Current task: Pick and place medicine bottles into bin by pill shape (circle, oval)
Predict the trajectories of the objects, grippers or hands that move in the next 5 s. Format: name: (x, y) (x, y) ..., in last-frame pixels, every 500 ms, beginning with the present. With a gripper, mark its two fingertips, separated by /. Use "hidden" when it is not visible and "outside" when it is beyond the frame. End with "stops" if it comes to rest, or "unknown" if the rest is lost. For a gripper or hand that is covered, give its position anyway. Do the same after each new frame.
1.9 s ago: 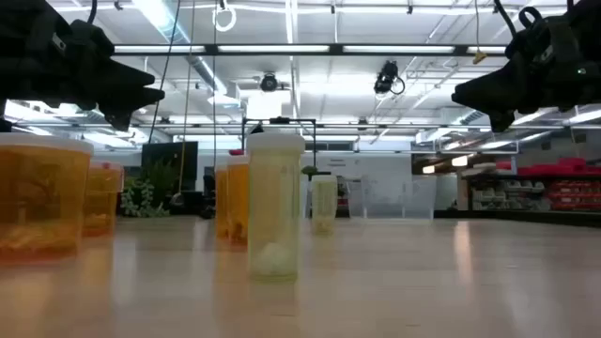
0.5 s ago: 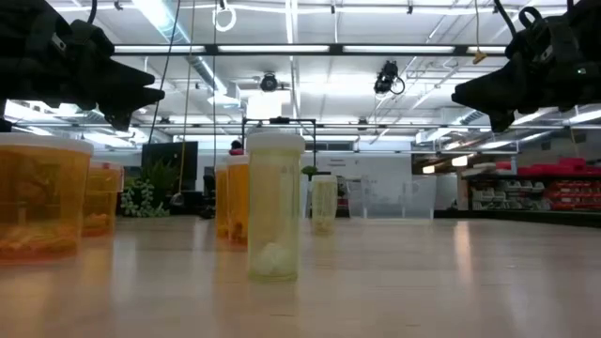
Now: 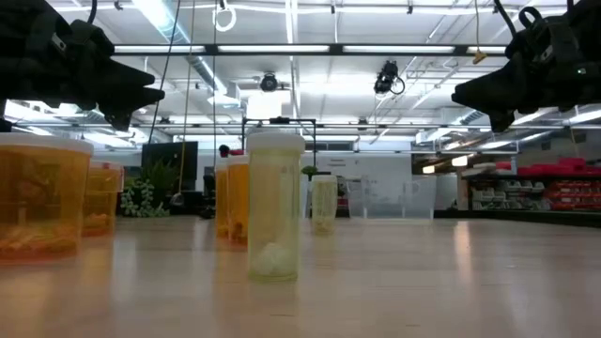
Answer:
robot's left gripper: (163, 97)/(153, 82) (163, 97)/(153, 82) (163, 97)/(153, 82) (163, 97)/(153, 82) (163, 97)/(154, 82) (163, 95)/(153, 81) (174, 77)/(168, 64) (160, 93)/(152, 77) (142, 99)/(132, 80) (99, 132)/(85, 119) outside

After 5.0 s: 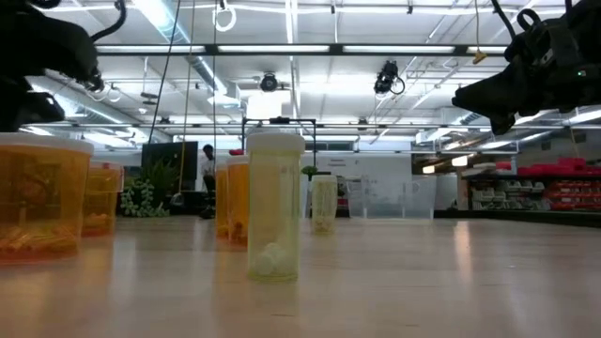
robot's left gripper: outside outside outside (3, 186)/outside (19, 183)/outside (23, 183)/outside (50, 175)/(19, 168) (67, 196)/(28, 193) (82, 201)/(47, 202) (98, 200)/(69, 200) (108, 203)/(81, 202)

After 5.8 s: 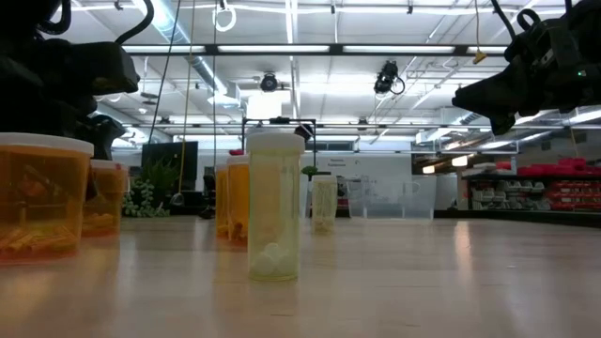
amber pill bottle with white cap: (100, 198) (104, 198) (139, 180) (181, 156) (213, 140) (237, 131) (257, 117) (264, 107) (273, 112) hidden hidden
robot's left gripper: (115, 198)/(92, 198) (115, 197)/(93, 197) (153, 176)/(137, 175) (198, 149)/(188, 148) (221, 138)/(217, 137) (245, 127)/(248, 126) (259, 112)/(266, 112) (262, 106)/(271, 105) (268, 105)/(278, 104) (287, 131)/(297, 131) (292, 162)/(302, 162)

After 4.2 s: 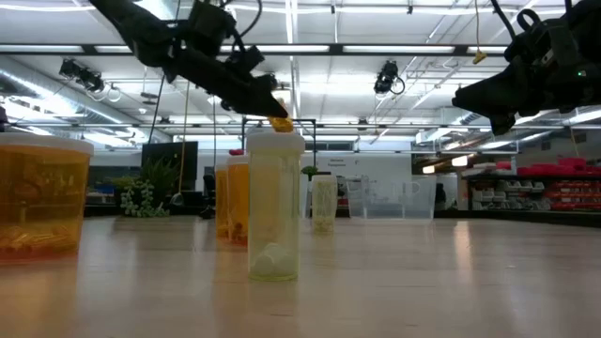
robot's left gripper: (276, 116)/(286, 115) (289, 145)/(299, 146) (289, 169)/(299, 170) (283, 178)/(294, 178) (282, 193)/(292, 194) (282, 193)/(292, 194) (281, 193)/(292, 195) (279, 177)/(290, 177) (282, 150)/(291, 148) (293, 134)/(298, 130) (274, 129)/(273, 127)

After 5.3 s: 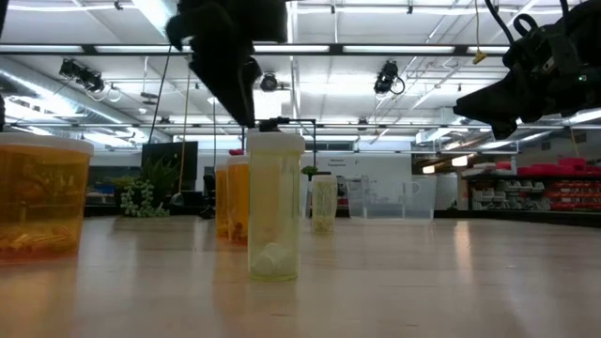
wide amber pill bottle with white cap: (38, 198) (38, 198) (38, 198) (38, 198) (38, 198) (38, 198) (38, 198) (39, 198) (43, 196) (88, 183) (154, 142)
robot's left gripper: (250, 128)/(242, 125) (176, 110)/(154, 104) (135, 126)/(109, 126) (63, 172)/(20, 173) (47, 180)/outside (51, 209)/outside (73, 221)/outside (92, 210)/outside (86, 210)/(13, 214) (131, 195)/(79, 197) (180, 147)/(150, 144)

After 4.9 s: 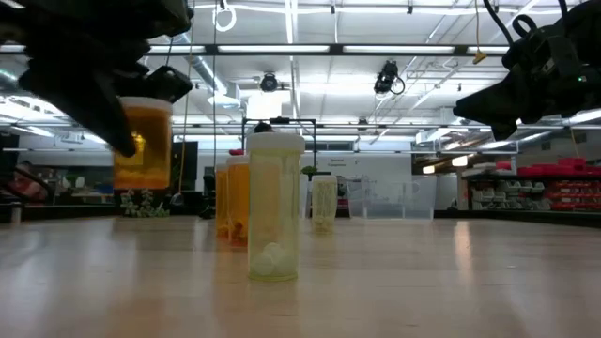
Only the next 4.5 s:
wide amber pill bottle with white cap: (144, 144) (193, 138) (228, 145) (255, 130) hidden hidden hidden hidden hidden hidden
robot's left gripper: (171, 156)/(137, 153) (216, 146)/(200, 147) (239, 152)/(232, 156) (270, 121)/(271, 123) (273, 113)/(279, 115) (275, 150)/(282, 153) (274, 162)/(282, 163) (286, 153)/(295, 151) (277, 180)/(284, 179) (275, 197)/(283, 197)

